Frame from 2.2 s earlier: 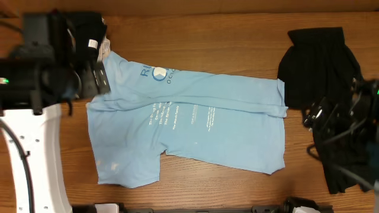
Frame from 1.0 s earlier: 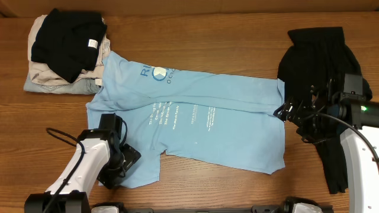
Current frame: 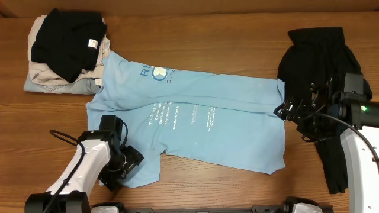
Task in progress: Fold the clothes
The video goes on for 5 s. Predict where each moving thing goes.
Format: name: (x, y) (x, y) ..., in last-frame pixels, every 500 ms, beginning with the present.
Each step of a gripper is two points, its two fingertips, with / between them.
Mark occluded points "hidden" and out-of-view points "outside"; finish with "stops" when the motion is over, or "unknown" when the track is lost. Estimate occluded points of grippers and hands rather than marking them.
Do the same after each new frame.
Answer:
light blue t-shirt: (181, 118) (182, 118) (185, 114) (186, 113) (186, 113) (187, 112) (187, 112) (187, 111) (184, 102) (183, 99) (182, 99)
robot's left gripper: (118, 184)/(137, 165) (129, 173)/(129, 173) (121, 138)/(121, 138) (121, 130)/(122, 130) (121, 125)/(122, 125) (121, 124)/(122, 124) (121, 124)/(121, 123) (117, 122)/(118, 122) (113, 104)/(114, 104) (119, 82)/(121, 81) (109, 75)/(135, 67)
robot's right gripper: (273, 115)/(295, 129) (273, 113)/(295, 128) (275, 120)/(290, 131) (266, 152)/(276, 161) (271, 165)/(278, 175) (272, 166)/(277, 175) (270, 169)/(271, 171) (278, 163)/(278, 163) (279, 131)/(279, 131) (276, 114)/(276, 114) (267, 97)/(289, 111)

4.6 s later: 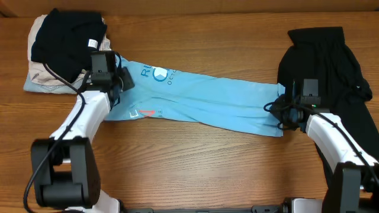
light blue t-shirt: (182, 99) (182, 99) (181, 99) (181, 99) (182, 99) (184, 100) (188, 100) (192, 100) (186, 100) (180, 99) (177, 99)
robot's left gripper: (115, 81)/(128, 76) (108, 75)/(134, 68) (104, 76)/(133, 71) stops
robot's right gripper: (273, 108)/(278, 113) (268, 95)/(290, 106) (267, 110)/(285, 114) (271, 116)/(287, 119) (272, 113)/(288, 116) (276, 114)/(276, 114) (293, 117)/(294, 118) (281, 105)/(281, 105) (240, 94)/(240, 94) (225, 94)/(225, 94) (206, 95)/(206, 95)

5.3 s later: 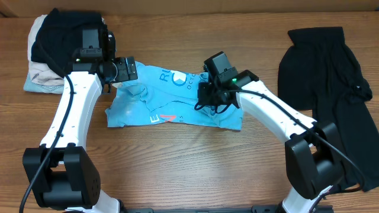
light blue t-shirt: (175, 99) (175, 99) (175, 99) (175, 99) (175, 99) (173, 98) (163, 96) (187, 99) (192, 99) stops
robot's left gripper: (104, 75)/(132, 70) (104, 74)/(132, 70) (106, 76)/(135, 74) (120, 86)/(144, 91) (126, 89)/(142, 93) (133, 94)/(133, 94) (129, 77)/(129, 78) (172, 86)/(172, 86) (190, 81)/(190, 82) (211, 75)/(231, 95) (188, 54)/(213, 66)
robot's right gripper: (201, 99)/(201, 99) (175, 100)/(192, 98) (189, 96)/(208, 95) (206, 97)/(226, 97) (206, 96)/(226, 96) (208, 96)/(225, 96) (217, 92)/(228, 93) (277, 63)/(290, 67) (284, 63)/(297, 68) (284, 63)/(297, 68) (276, 60)/(291, 65)

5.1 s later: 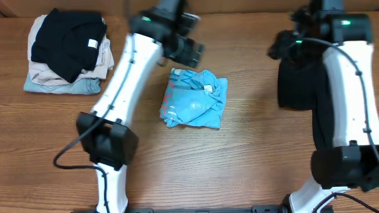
robot's left gripper: (171, 50)/(198, 58) (117, 49)/(145, 48) (108, 50)/(137, 47) stops
robot's right gripper: (265, 56)/(280, 60) (177, 81)/(191, 78) (171, 91)/(185, 87) (175, 93)/(182, 91) (196, 97)/(196, 97) (218, 120)/(222, 119) (213, 118)/(224, 117) (197, 77)/(210, 73) (196, 80)/(208, 76) (202, 80)/(202, 80) (234, 70)/(235, 70)

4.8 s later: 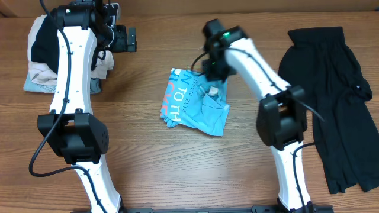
light blue t-shirt: (195, 101) (200, 99) (203, 98) (203, 98) (202, 99) (184, 90) (181, 90) (179, 91) (174, 91) (169, 89) (157, 77)
robot's left gripper: (108, 47)/(137, 45) (108, 47)/(137, 46) (139, 59)/(165, 63) (171, 95)/(192, 108) (155, 97)/(177, 110) (130, 84)/(154, 94) (185, 78)/(201, 100) (189, 93)/(202, 115) (178, 97)/(188, 110) (177, 98)/(177, 99) (158, 65)/(159, 66)
robot's right gripper: (215, 79)/(215, 79) (246, 68)/(254, 69) (236, 66)/(258, 70) (236, 60)/(261, 63) stops

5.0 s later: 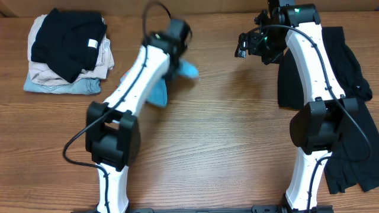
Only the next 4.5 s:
light blue t-shirt: (157, 77) (111, 33) (36, 15) (6, 18) (37, 28) (63, 38) (66, 43) (70, 43) stops
robot's left gripper: (158, 65)/(159, 66) (100, 16)/(102, 17) outside outside (24, 18)/(26, 18) (76, 33)/(85, 36) (77, 27)/(105, 36) (33, 25)/(65, 26) (42, 57)/(70, 52) (23, 46)/(55, 39)
robot's right gripper: (236, 57)/(262, 61) (237, 57)/(264, 61) (237, 57)/(263, 61) (237, 57)/(263, 61) (237, 57)/(263, 62) (237, 57)/(263, 62) (237, 57)/(263, 62) (237, 57)/(263, 62) (236, 55)/(262, 60) (245, 28)/(275, 32)

